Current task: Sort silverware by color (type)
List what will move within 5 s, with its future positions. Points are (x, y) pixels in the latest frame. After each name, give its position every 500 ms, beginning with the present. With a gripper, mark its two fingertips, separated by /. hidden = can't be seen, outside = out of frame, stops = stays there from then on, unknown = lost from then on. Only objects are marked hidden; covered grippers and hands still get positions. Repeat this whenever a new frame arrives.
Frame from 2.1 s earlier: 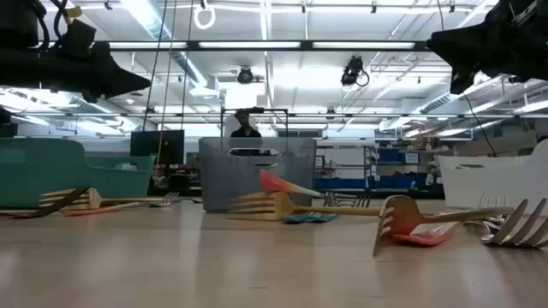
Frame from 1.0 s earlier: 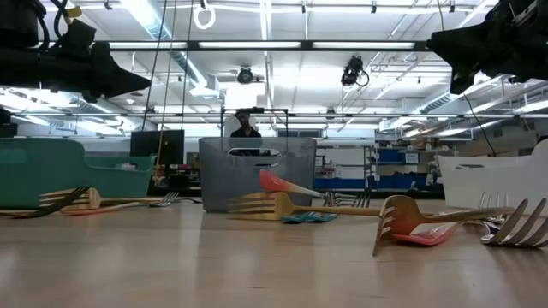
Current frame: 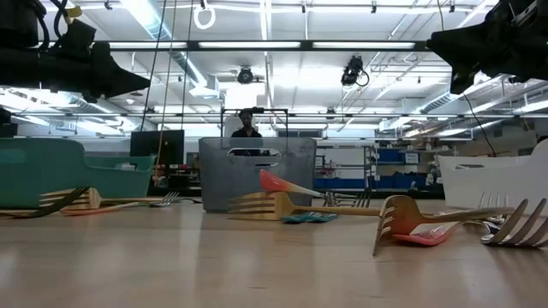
robot's left gripper: (148, 84)/(149, 83) (148, 84)/(149, 83) (149, 84)/(149, 83) (148, 84)/(149, 83) (148, 84)/(149, 83) (148, 84)/(149, 83) (149, 84)/(149, 83) (149, 84)/(149, 82) (146, 47)/(146, 44) (134, 27)/(134, 24) (152, 42)/(153, 40)
robot's right gripper: (429, 39)/(425, 45) (429, 39)/(425, 45) (429, 39)/(425, 45) (429, 39)/(425, 45) (429, 39)/(425, 45) (429, 39)/(425, 45) (430, 31)/(426, 37) (434, 27)/(429, 35) (419, 51)/(417, 57) (406, 48)/(404, 54) (373, 66)/(373, 71)

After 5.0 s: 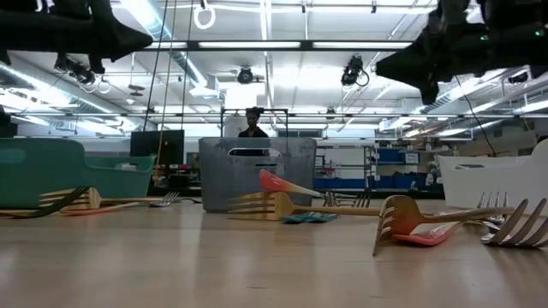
wooden fork: (431, 219) (431, 219) (431, 219) (431, 219) (431, 219) (428, 219) (421, 219) (419, 220) (426, 218) (415, 202) (387, 166)
metal fork with red and white handle: (478, 229) (478, 229) (478, 229) (478, 229) (478, 229) (478, 229) (478, 229) (482, 229) (489, 227) stops
second metal fork with red and white handle: (478, 217) (478, 217) (478, 217) (478, 217) (478, 217) (478, 217) (478, 217) (487, 218) (507, 221) (515, 222) (515, 222)
robot's left gripper: (152, 42)/(153, 40) (157, 53)/(158, 51) (164, 61)/(167, 55) (165, 60)/(168, 55) (166, 55)/(169, 49) (166, 50)/(169, 44) stops
robot's right gripper: (373, 66)/(373, 71) (345, 81)/(346, 85) (348, 104)/(348, 108) (369, 114)/(365, 119) (406, 148)/(386, 156) (446, 192)/(424, 192) (447, 208)/(425, 205) (460, 233)/(436, 227) (453, 233)/(444, 231) (445, 215)/(437, 214) (411, 190)/(405, 190)

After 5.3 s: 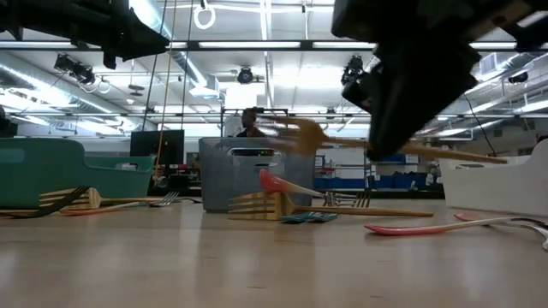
wooden fork: (370, 145) (334, 110) (358, 68) (409, 80) (452, 95) (478, 108) (500, 124) (512, 135) (519, 141) (523, 142) (518, 130)
robot's left gripper: (166, 49)/(169, 43) (166, 61)/(170, 56) stops
robot's right gripper: (376, 154)/(371, 156) (333, 114)/(331, 117) (350, 74)/(350, 76) (398, 87)/(398, 88) (439, 107)/(439, 107) (476, 116)/(476, 115) (495, 128)/(495, 126) (516, 144)/(516, 142) (520, 144)/(520, 142) (533, 147)/(533, 146) (513, 136)/(514, 135)

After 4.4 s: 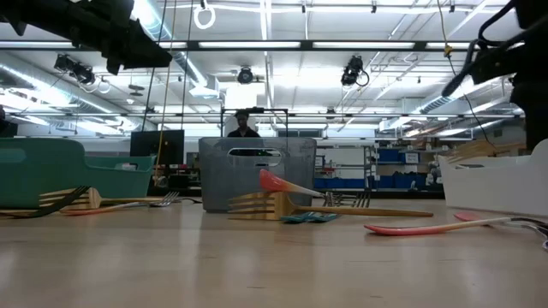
wooden fork: (524, 145) (516, 129) (522, 131) (521, 143) (519, 156) (505, 162) (498, 166) hidden hidden hidden hidden
white plastic basket: (510, 181) (507, 181) (507, 181) (507, 181) (507, 181) (498, 180) (494, 174) (493, 178) stops
robot's right gripper: (533, 149)/(534, 147) (513, 136)/(513, 134) (521, 137)/(522, 136) (530, 147)/(530, 146) (521, 163)/(521, 162) (502, 172)/(503, 171) (499, 193)/(500, 192) (499, 195)/(501, 194) (480, 162)/(486, 162) (454, 139)/(460, 142) (402, 134)/(406, 136)

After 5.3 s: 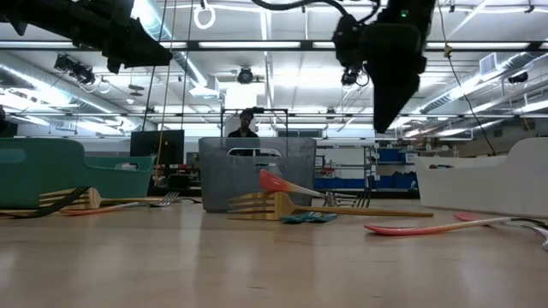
metal fork with red and white handle: (488, 225) (488, 225) (488, 225) (488, 225) (488, 225) (488, 225) (490, 226) (491, 223) (487, 215) (459, 189) (393, 153)
robot's left gripper: (169, 62)/(172, 56) (169, 62)/(172, 56) (178, 61)/(179, 54) (198, 73)/(200, 66) stops
robot's right gripper: (376, 129)/(379, 132) (352, 122)/(354, 127) (349, 116)/(351, 122) (391, 109)/(387, 115) (423, 131)/(413, 137) (444, 178)/(432, 181) (495, 224)/(472, 220) (501, 234)/(494, 233) (488, 221)/(486, 221) (452, 192)/(451, 192) (369, 152)/(368, 152)

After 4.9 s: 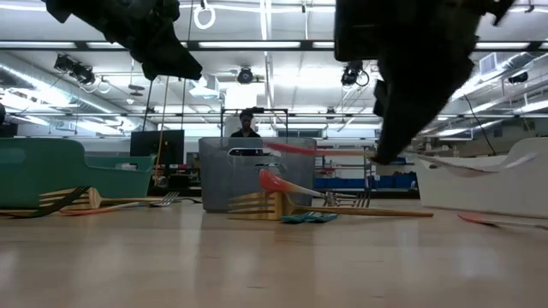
metal fork with red and white handle: (402, 157) (334, 125) (286, 103) (263, 82) (255, 62) (250, 49) (250, 62) (252, 83) (257, 108) (265, 117) (265, 116)
robot's left gripper: (200, 77)/(201, 70) (200, 77)/(201, 71) (200, 78)/(201, 74) (199, 79)/(201, 76) (205, 76)/(207, 74) (210, 64)/(213, 62) (200, 67)/(203, 66) (194, 71)/(198, 71) (193, 73)/(197, 73) (193, 72)/(197, 72) (194, 66)/(198, 66)
robot's right gripper: (380, 158)/(379, 159) (302, 120)/(303, 121) (253, 85)/(253, 86) (234, 72)/(234, 73) (224, 56)/(224, 57) (235, 35)/(235, 36) (241, 55)/(242, 56) (243, 86)/(243, 86) (251, 103)/(252, 103) (261, 106)/(262, 107) (261, 112)/(262, 113)

